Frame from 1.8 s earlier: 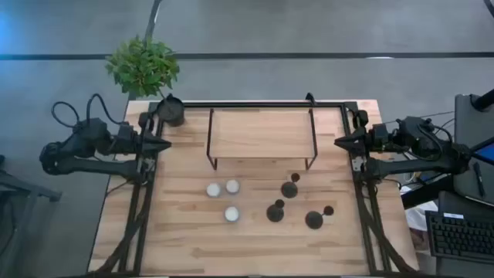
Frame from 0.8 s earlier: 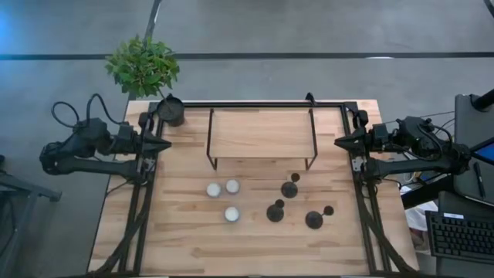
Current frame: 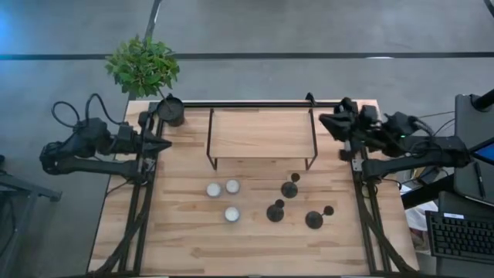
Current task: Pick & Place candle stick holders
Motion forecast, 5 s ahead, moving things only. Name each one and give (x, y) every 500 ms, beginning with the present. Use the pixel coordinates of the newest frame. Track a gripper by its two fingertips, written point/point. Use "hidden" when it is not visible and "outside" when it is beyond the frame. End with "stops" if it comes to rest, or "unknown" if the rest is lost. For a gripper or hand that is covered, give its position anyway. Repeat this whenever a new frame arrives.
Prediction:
robot's left gripper: (172, 144)/(172, 145) (172, 129)/(172, 130) (160, 91)/(164, 95) (166, 90)/(173, 97) stops
robot's right gripper: (318, 116)/(318, 115) (317, 92)/(318, 91) (329, 80)/(337, 75) (337, 78)/(353, 69) (355, 82)/(366, 73) (353, 135)/(358, 127) (331, 143)/(333, 134) (321, 184)/(322, 178) (321, 161)/(323, 155) (317, 169)/(320, 163) (315, 179)/(318, 172)

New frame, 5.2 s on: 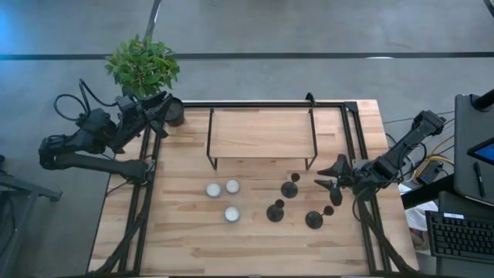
tall black candlestick holder: (319, 217) (319, 217) (319, 217) (319, 217) (319, 217) (319, 217) (318, 216) (315, 215) (313, 187) (311, 160) (306, 138)
robot's right gripper: (314, 180)/(316, 173) (318, 196)/(318, 190) (327, 208)/(325, 202) (327, 215)/(324, 210) (323, 218)/(321, 214) (322, 219)/(320, 216) (320, 218)/(319, 215) (315, 211)/(315, 211) (315, 180)/(315, 180) (317, 145)/(317, 145) (306, 136)/(306, 136)

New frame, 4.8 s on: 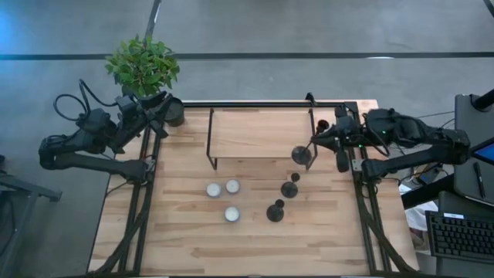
tall black candlestick holder: (310, 144) (302, 129) (296, 112) (297, 106) (296, 103) (302, 104) stops
robot's right gripper: (310, 141)/(310, 141) (301, 127)/(301, 127) (297, 108)/(297, 108) (298, 102)/(298, 102) (296, 99)/(296, 99) (302, 100)/(302, 100) (302, 101)/(302, 101) (301, 102)/(301, 102) stops

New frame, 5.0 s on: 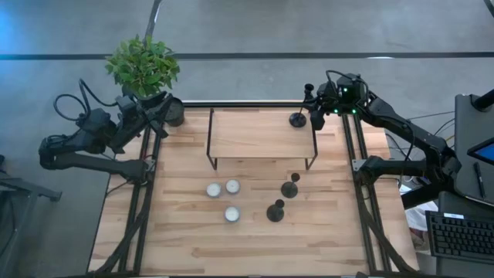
robot's right gripper: (301, 105)/(302, 103) (301, 106)/(302, 102) (305, 105)/(306, 102) (319, 116)/(321, 112) (334, 149)/(333, 143) (340, 159)/(336, 155) (319, 159)/(316, 155) (309, 171)/(308, 170) (304, 165)/(304, 165) (307, 169)/(307, 169) (305, 185)/(306, 181)

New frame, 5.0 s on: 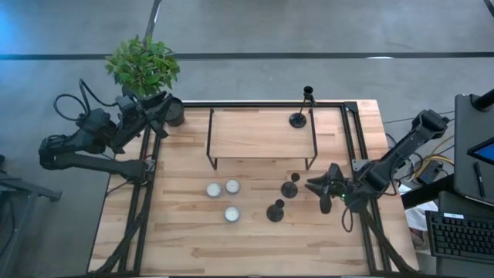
medium black candlestick holder: (291, 186) (291, 186) (291, 186) (291, 186) (291, 186) (291, 186) (291, 185) (292, 183) (293, 178) (296, 164) (299, 150)
robot's right gripper: (305, 185)/(306, 181) (303, 185)/(306, 178) (299, 185)/(301, 179) (292, 183)/(295, 178) (290, 182)/(292, 178) (290, 180)/(291, 180) (290, 180)/(291, 180) (291, 179)/(291, 178) (295, 173)/(295, 173) (300, 160)/(300, 160) (302, 144)/(302, 144)

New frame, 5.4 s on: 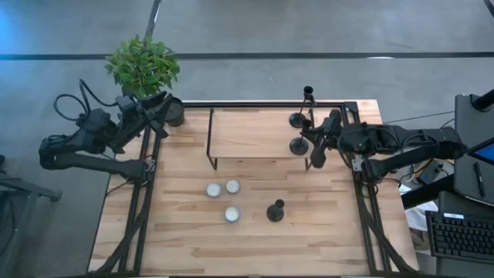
medium black candlestick holder: (301, 138) (296, 132) (292, 127) (286, 125) stops
robot's right gripper: (301, 133)/(301, 132) (296, 126)/(296, 125) (291, 120)/(292, 120) (284, 119)/(284, 118) (284, 117)/(284, 117) (283, 117)/(283, 117) (283, 120)/(284, 116) (283, 121)/(285, 115) (291, 123)/(293, 117) (303, 131)/(304, 125) (310, 145)/(309, 141)

